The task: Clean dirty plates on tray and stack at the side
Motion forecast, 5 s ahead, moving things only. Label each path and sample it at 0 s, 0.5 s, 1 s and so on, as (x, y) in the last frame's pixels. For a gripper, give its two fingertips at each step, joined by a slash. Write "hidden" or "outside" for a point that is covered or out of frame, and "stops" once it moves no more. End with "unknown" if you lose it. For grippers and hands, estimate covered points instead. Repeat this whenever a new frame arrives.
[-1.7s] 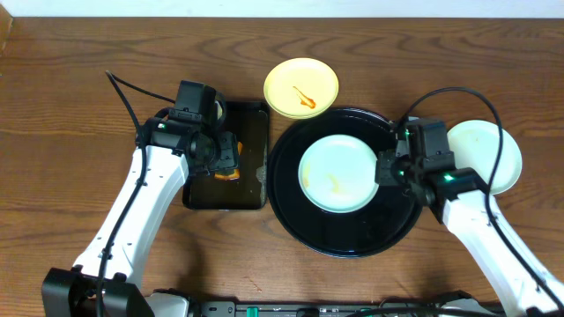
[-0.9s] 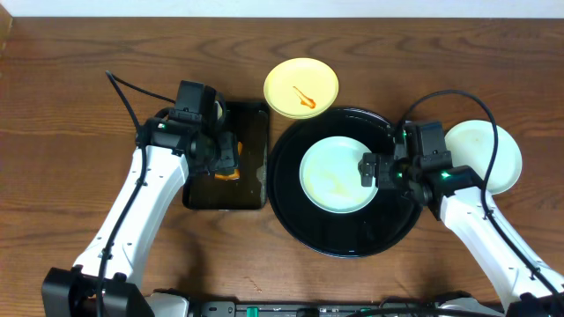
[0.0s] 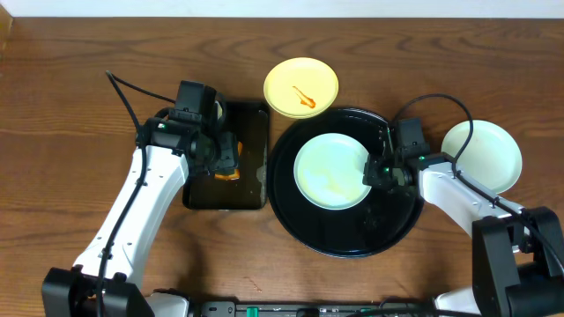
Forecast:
pale green plate: (333, 171) (350, 159) (366, 148) (376, 137) (374, 150) (371, 162) (372, 163) (361, 161) (347, 156) (340, 139) (391, 125)
robot's right gripper: (369, 174)/(369, 174) (370, 159)/(370, 159) (406, 142)/(406, 142) (400, 119)/(400, 119) (402, 111)/(402, 111) (405, 159)/(422, 161) (390, 190)/(406, 200) (388, 193)/(390, 195) (373, 174)/(373, 174) (371, 151)/(371, 151) (442, 148)/(442, 148)

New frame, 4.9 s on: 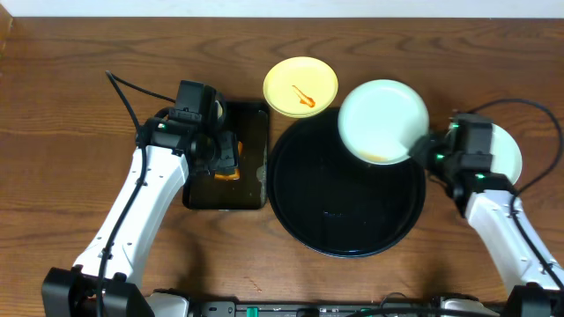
pale green plate: (383, 122) (421, 135) (459, 148) (482, 156) stops
yellow plate: (300, 87) (300, 87) (300, 87) (300, 87) (300, 87) (300, 87) (300, 87) (297, 92) (308, 107) (330, 127) (347, 144)
robot's right gripper: (423, 144)/(423, 144) (504, 174)/(504, 174) (513, 169)/(519, 182) (456, 130)/(471, 140) (394, 94)/(415, 98) (343, 62)/(365, 63) (328, 94)/(344, 98) (331, 98)/(333, 99) (331, 102)/(331, 102) (369, 110)/(369, 110) (385, 146)/(385, 146)

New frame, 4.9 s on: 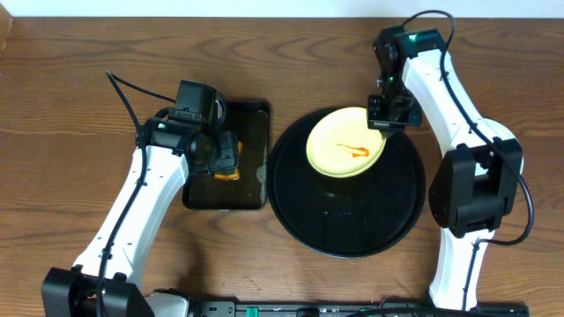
yellow plate: (347, 142) (346, 155) (344, 168) (343, 176) stops
orange and green sponge: (229, 160) (229, 160) (229, 160) (229, 160) (230, 162) (229, 153) (227, 131) (226, 106) (221, 86) (212, 73) (204, 63)
robot's left gripper: (208, 160)/(234, 156) (208, 159)/(234, 156) (211, 163)/(236, 160) (216, 161)/(240, 158) (226, 163)/(228, 162) (222, 151)/(224, 151) (231, 153)/(233, 153) (225, 106)/(227, 106) (215, 89)/(217, 89) (207, 78)/(209, 78) (200, 66)/(202, 66)
robot's right gripper: (385, 138)/(385, 138) (386, 172)/(386, 172) (380, 180)/(380, 180) stops

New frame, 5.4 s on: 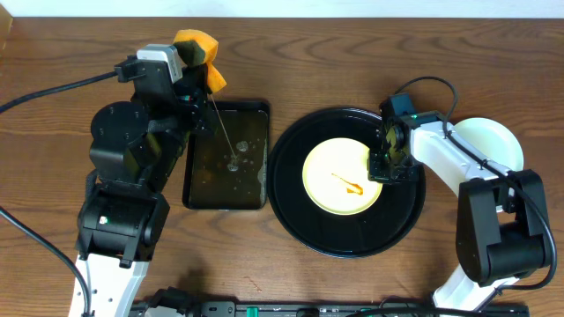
orange and green sponge: (200, 60) (200, 60) (232, 108) (241, 144) (273, 148) (312, 156) (348, 169) (362, 182) (353, 181) (337, 175) (313, 156)
robot's left gripper: (197, 65)/(200, 65) (197, 64)/(200, 65) (226, 117)/(228, 117) (236, 146)/(238, 146) (245, 148)/(247, 148) (322, 156)/(324, 156) (351, 176)/(353, 176) (365, 184)/(366, 183) (360, 188)/(361, 187) (335, 180)/(336, 180) (304, 163)/(305, 162)

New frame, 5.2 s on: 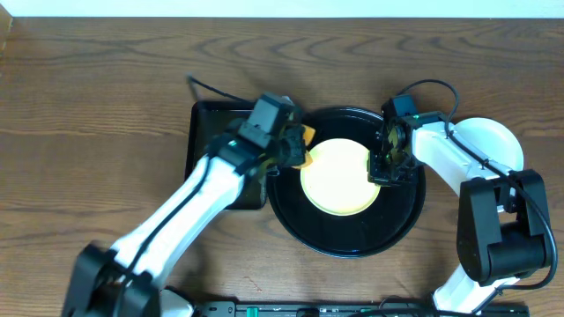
yellow plate: (341, 177) (341, 177) (340, 177) (336, 177) (335, 177) (332, 177) (330, 164) (339, 150) (352, 145) (365, 141) (376, 128)
orange and green sponge: (302, 147) (308, 156) (320, 177) (302, 167) (268, 165) (238, 165) stops
robot's left gripper: (296, 148)/(297, 148) (309, 158)/(310, 157) (316, 178)/(317, 178) (299, 165)/(300, 165) (249, 164)/(251, 163) (230, 165)/(232, 164) stops
robot's right gripper: (378, 184)/(378, 184) (378, 184)/(378, 184) (378, 185)/(378, 185) (374, 187)/(374, 187) (373, 184)/(374, 184) (366, 178)/(366, 178) (362, 172)/(362, 172) (377, 151)/(377, 151) (411, 135)/(411, 135) (399, 131)/(399, 131) (410, 124)/(410, 124)

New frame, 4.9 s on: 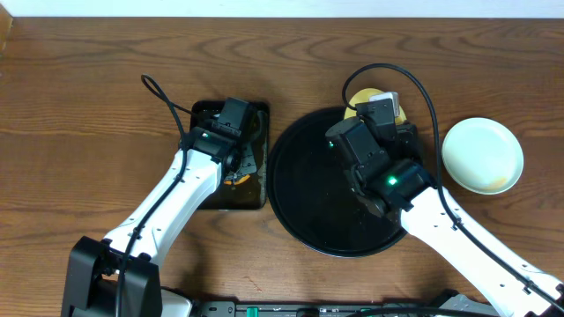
yellow plate: (375, 129) (382, 126) (421, 137) (461, 149) (485, 156) stops
robot's left gripper: (229, 166)/(231, 165) (230, 163)/(232, 163) (231, 165)/(232, 165) (219, 165)/(233, 165) (204, 160)/(234, 161) (192, 182)/(226, 179) (182, 201)/(218, 194) (162, 210)/(200, 203) stops
robot's right gripper: (407, 125)/(407, 125) (413, 124)/(413, 124) (460, 142)/(460, 142) (529, 161)/(529, 161) (494, 146)/(510, 157) (411, 166)/(452, 177) (396, 175)/(442, 177) (411, 210)/(460, 213) (411, 221)/(460, 224) (416, 192)/(466, 191) (409, 178)/(458, 174)

